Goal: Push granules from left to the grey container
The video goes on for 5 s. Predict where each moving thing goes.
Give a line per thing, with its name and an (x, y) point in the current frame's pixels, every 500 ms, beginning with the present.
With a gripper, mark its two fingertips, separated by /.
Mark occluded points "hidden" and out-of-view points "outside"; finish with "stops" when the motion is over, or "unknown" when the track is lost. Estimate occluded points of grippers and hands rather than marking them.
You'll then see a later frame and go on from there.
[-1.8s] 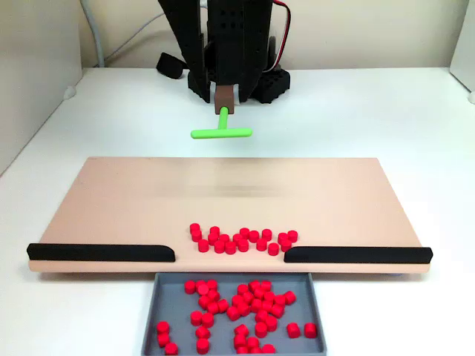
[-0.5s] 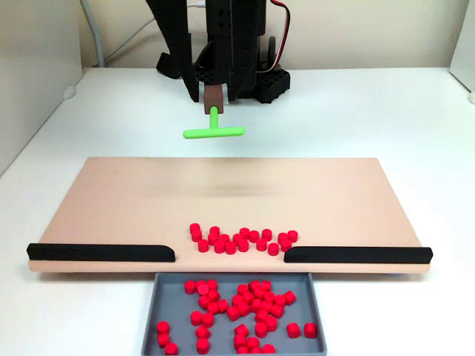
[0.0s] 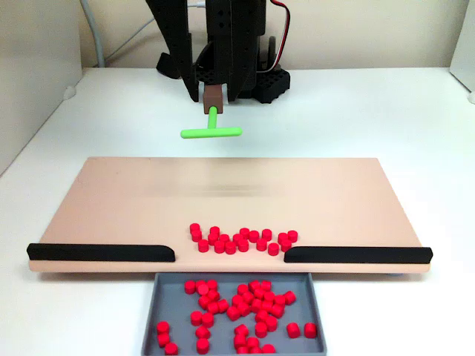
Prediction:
green T-shaped pusher with brown handle: (212, 116) (210, 116) (224, 117) (239, 118) (255, 118) (276, 127) (299, 139) (313, 153) (324, 168) (335, 182) (338, 193)
black robot gripper: (197, 101)/(229, 101) (197, 101)/(229, 101) (216, 100)/(248, 102) (237, 99)/(267, 104) (264, 96)/(291, 108) (290, 105)/(314, 121) (316, 118)/(338, 136) (333, 132)/(353, 153) (348, 146)/(367, 169) (362, 161)/(380, 185) (364, 171)/(382, 197)

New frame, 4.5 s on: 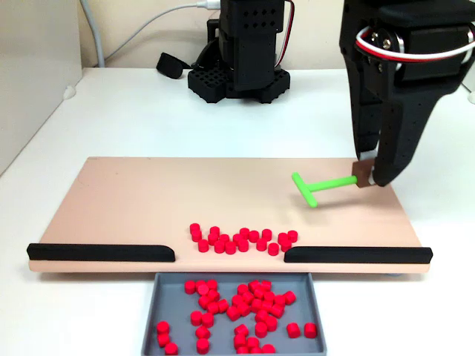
green T-shaped pusher with brown handle: (335, 182) (338, 193) (340, 203) (340, 212) (334, 218) (328, 223) (321, 225) (317, 227) (310, 228) (305, 230) (298, 232)
cluster of red granules: (242, 240) (242, 240) (242, 240) (242, 240) (242, 240) (241, 240) (240, 240) (238, 241) (236, 241) (234, 242) (232, 243)
black robot gripper: (362, 161)/(380, 185) (364, 171)/(382, 197) (366, 181)/(384, 208) (367, 190)/(384, 218) (361, 196)/(378, 225) (355, 202)/(372, 231) (349, 205)/(364, 234) (344, 205)/(360, 234) (338, 206)/(354, 235) (332, 207)/(348, 236) (325, 208)/(343, 236)

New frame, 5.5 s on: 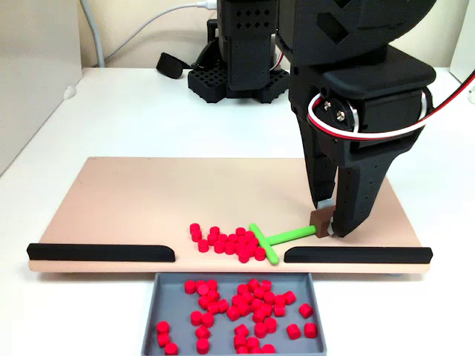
green T-shaped pusher with brown handle: (293, 234) (285, 236) (279, 237) (294, 231) (307, 167) (271, 90) (257, 85) (243, 80) (229, 75) (231, 74) (233, 74)
black robot gripper: (319, 209)/(338, 237) (310, 210)/(330, 237) (305, 211)/(326, 238) (319, 204)/(341, 230) (329, 144)/(354, 162) (276, 68)/(305, 79) (257, 67)/(286, 74) (237, 66)/(267, 70) (217, 65)/(248, 65) stops

